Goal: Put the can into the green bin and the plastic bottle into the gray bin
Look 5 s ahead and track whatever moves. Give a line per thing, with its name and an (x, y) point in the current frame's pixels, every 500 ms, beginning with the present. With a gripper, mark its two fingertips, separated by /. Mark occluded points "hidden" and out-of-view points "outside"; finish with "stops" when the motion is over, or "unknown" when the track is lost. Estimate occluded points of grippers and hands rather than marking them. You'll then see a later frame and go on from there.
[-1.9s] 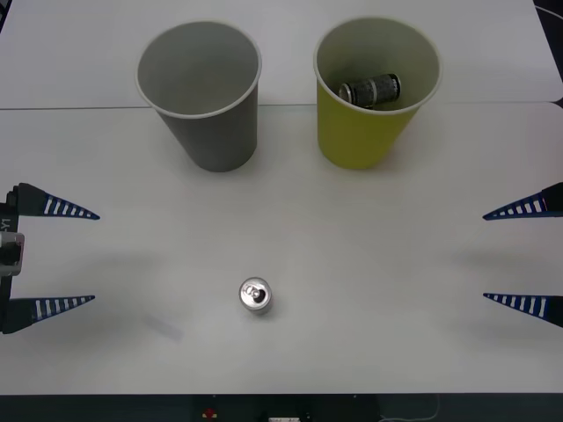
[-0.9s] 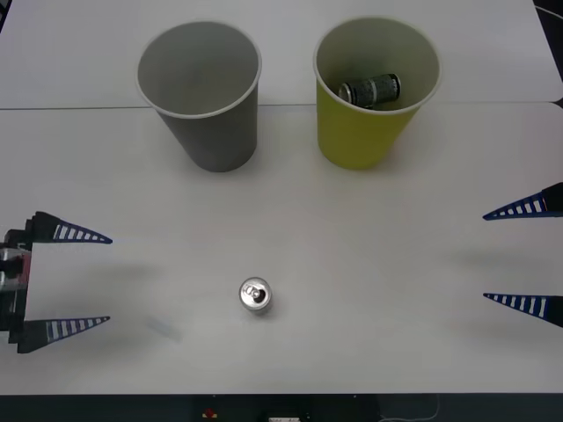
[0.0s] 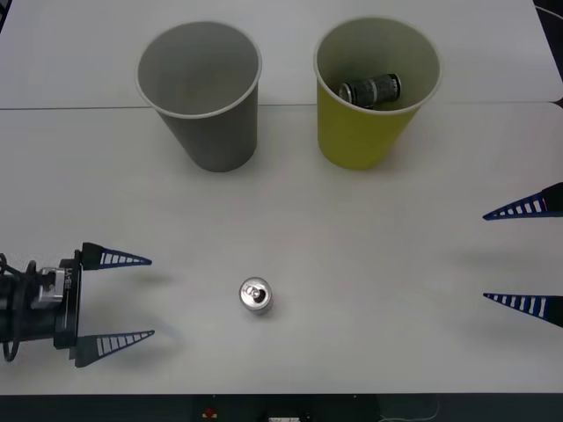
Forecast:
black Pepsi can: (256, 296) (256, 296) (256, 296) (256, 296) (256, 296) (255, 294) (253, 289) (248, 278) (240, 260) (236, 235) (243, 199)
robot's left gripper: (153, 327)/(151, 263) (189, 326)/(184, 266) (228, 323)/(221, 265) (264, 328)/(255, 270) (274, 324)/(264, 269) (270, 304)/(268, 291) (270, 298)/(269, 295) (263, 281)/(263, 278) (258, 261)/(257, 258) (256, 236)/(254, 233) (258, 209)/(255, 206)

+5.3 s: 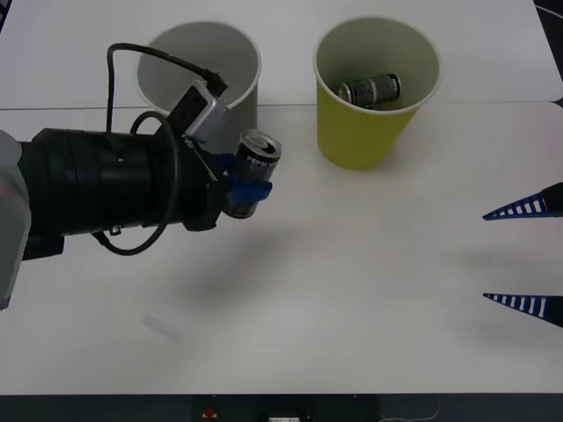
black Pepsi can: (252, 174) (292, 105) (340, 53) (362, 47) (384, 40) (381, 67) (378, 82) stops
robot's left gripper: (268, 176)/(265, 173) (308, 107)/(305, 105) (354, 58)/(351, 55) (389, 36)/(387, 33) (402, 50)/(385, 33) (417, 71)/(378, 23) (376, 109)/(344, 54) (304, 168)/(285, 106) (232, 229)/(225, 160) (181, 262)/(181, 192) (147, 276)/(152, 208)

